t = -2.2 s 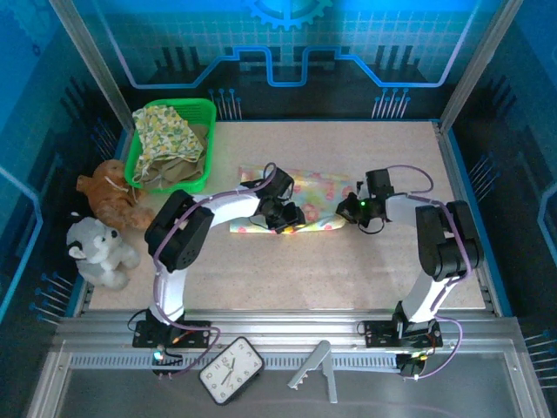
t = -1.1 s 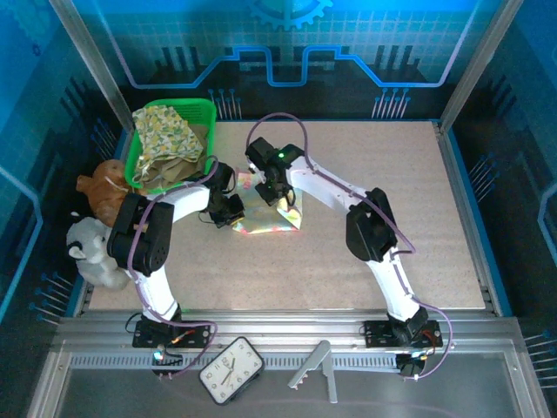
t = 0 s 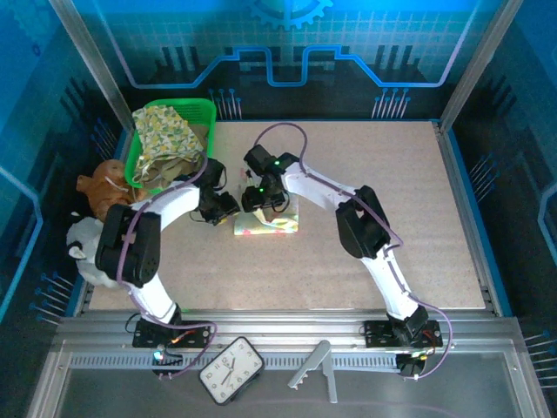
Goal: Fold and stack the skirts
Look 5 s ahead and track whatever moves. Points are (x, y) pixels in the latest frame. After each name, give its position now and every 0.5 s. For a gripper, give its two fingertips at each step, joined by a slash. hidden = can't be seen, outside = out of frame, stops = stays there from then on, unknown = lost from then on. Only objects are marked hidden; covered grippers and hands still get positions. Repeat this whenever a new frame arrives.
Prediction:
pastel patterned skirt: (267, 203) (268, 202) (266, 202) (279, 219) (283, 221) (283, 221) (279, 215) (276, 208) stops
robot's left gripper: (227, 218)/(236, 213) (236, 209)/(244, 204) (255, 222)/(259, 219) (262, 205)/(268, 202) (239, 203)/(261, 193) (242, 209)/(266, 195) (255, 196)/(276, 182) (253, 205)/(274, 191) (247, 205)/(268, 190) (248, 200)/(268, 183) (251, 204)/(270, 186)
robot's right gripper: (248, 210)/(264, 206) (271, 186)/(272, 186) (278, 192)/(278, 192) (283, 223)/(290, 225) (307, 197)/(327, 197) (305, 207)/(314, 205) (295, 184)/(296, 184) (288, 185)/(288, 185) (285, 176)/(286, 176) (299, 178)/(304, 178) (290, 200)/(290, 200)

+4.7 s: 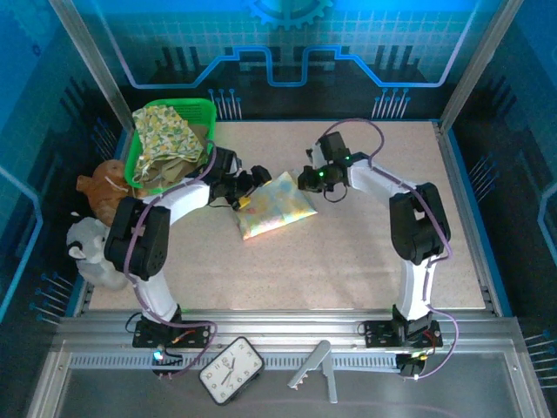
pastel patterned skirt: (273, 205) (273, 205) (275, 205) (273, 205) (272, 205) (295, 205) (366, 193) (379, 184) (388, 178) stops
robot's left gripper: (252, 199)/(271, 181) (251, 204)/(270, 187) (254, 201)/(275, 185) (210, 184)/(232, 165) (180, 207)/(200, 184) (178, 207)/(198, 185) (182, 209)/(201, 186) (184, 213)/(204, 190) (191, 205)/(211, 183) (177, 180)/(203, 162) (151, 167)/(177, 148)
robot's right gripper: (299, 187)/(299, 187) (293, 203)/(294, 204) (297, 201)/(306, 204) (265, 195)/(292, 189) (258, 213)/(283, 200) (279, 221)/(304, 208) (362, 203)/(389, 198) (382, 184)/(408, 179) (370, 189)/(394, 180) (374, 173)/(400, 162) (373, 160)/(406, 158)

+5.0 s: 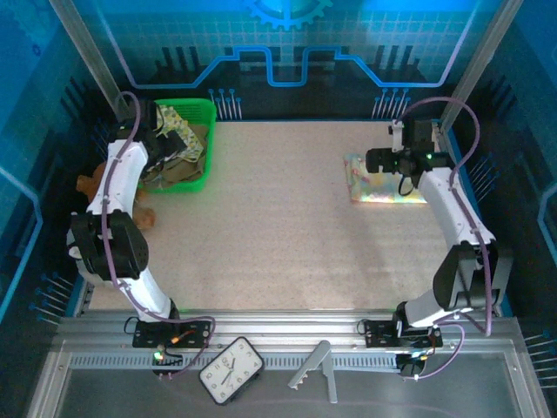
lemon print skirt: (164, 137) (165, 136) (166, 135) (172, 129) (222, 134) (281, 170) (283, 174) (285, 177) (291, 170) (290, 146) (290, 150)
robot's left gripper: (151, 167)/(177, 148) (152, 165)/(163, 145) (161, 144)/(161, 143) (162, 106)/(162, 106) (243, 103)/(244, 103) (273, 122)/(273, 122) (273, 132)/(274, 132) (270, 132)/(270, 132) (287, 127)/(287, 127) (284, 73)/(285, 73) (240, 188)/(253, 180)
robot's right gripper: (374, 160)/(406, 158) (367, 172)/(398, 173) (367, 172)/(398, 174) (366, 164)/(395, 167) (363, 161)/(391, 165) (301, 192)/(321, 169) (276, 180)/(295, 152) (291, 150)/(292, 149) (316, 145)/(317, 144) (312, 95)/(313, 94) (290, 215)/(291, 206)

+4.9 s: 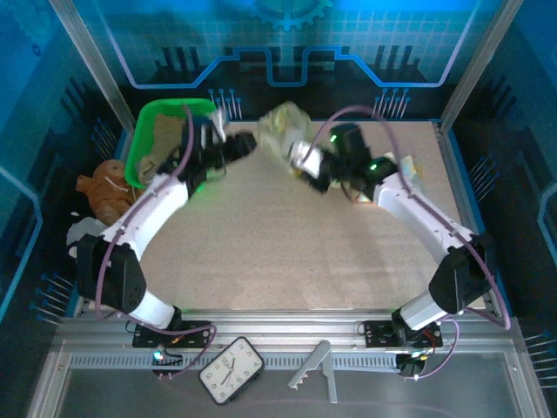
lemon print skirt: (289, 139) (296, 194) (298, 205) (298, 205) (298, 205) (294, 204) (272, 213) (271, 216) (271, 216) (273, 202) (272, 197)
robot's left gripper: (246, 145)/(257, 140) (229, 190)/(251, 174) (280, 178)/(305, 168) (274, 195)/(288, 193) (282, 191)/(282, 191) (270, 188)/(270, 188) (208, 216)/(209, 216) (198, 231)/(218, 219) (215, 241)/(238, 224) (252, 252)/(279, 240) (229, 211)/(255, 197)
robot's right gripper: (296, 173)/(296, 172) (282, 228)/(293, 202) (310, 205)/(335, 210) (314, 215)/(338, 228) (315, 216)/(339, 229) (315, 215)/(338, 229) (310, 208)/(335, 219) (295, 197)/(320, 205) (293, 212)/(316, 225) (286, 163)/(308, 174) (295, 171)/(318, 182)

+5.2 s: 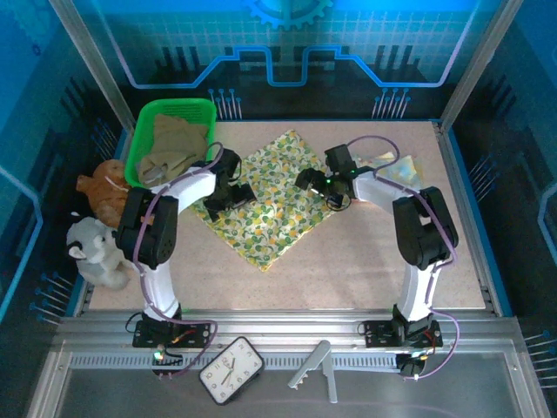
lemon print skirt: (272, 198) (259, 199) (264, 199) (264, 199) (264, 199) (264, 199) (261, 190) (258, 182) (262, 164) (261, 113) (276, 176)
robot's left gripper: (224, 216)/(250, 203) (234, 240)/(259, 225) (221, 233)/(246, 215) (192, 257)/(206, 236) (205, 256)/(213, 241) (206, 251)/(209, 247) (208, 246)/(209, 244) (199, 182)/(199, 182) (210, 111)/(211, 110) (204, 61)/(204, 61) (196, 253)/(215, 231)
robot's right gripper: (300, 185)/(323, 198) (296, 160)/(316, 173) (303, 162)/(326, 171) (309, 199)/(330, 191) (292, 221)/(304, 201) (298, 253)/(297, 237) (304, 256)/(302, 246) (307, 206)/(307, 205) (324, 137)/(324, 136) (329, 91)/(329, 90) (309, 259)/(305, 242)

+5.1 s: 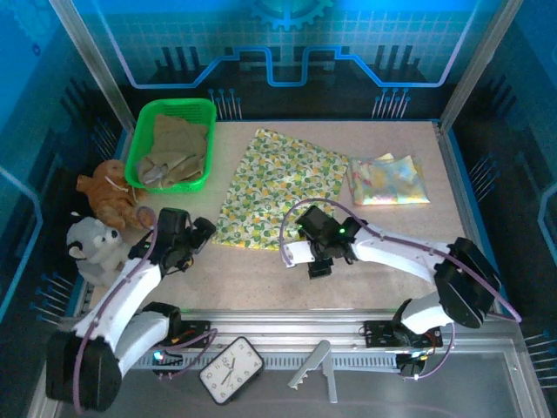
robot's left gripper: (192, 254)/(211, 230) (230, 223)/(251, 202) (240, 228)/(261, 208) (233, 234)/(252, 212) (216, 235)/(236, 212) (195, 251)/(211, 226) (199, 252)/(216, 226) (202, 252)/(218, 226) (205, 251)/(220, 226) (211, 251)/(224, 231) (211, 254)/(223, 235)
robot's right gripper: (310, 269)/(303, 241) (321, 176)/(349, 170) (313, 167)/(336, 177) (304, 160)/(326, 172) (301, 167)/(325, 174) (314, 209)/(330, 193) (321, 252)/(319, 234) (317, 246)/(314, 232) (319, 250)/(317, 237) (318, 246)/(318, 245) (317, 244)/(317, 243)

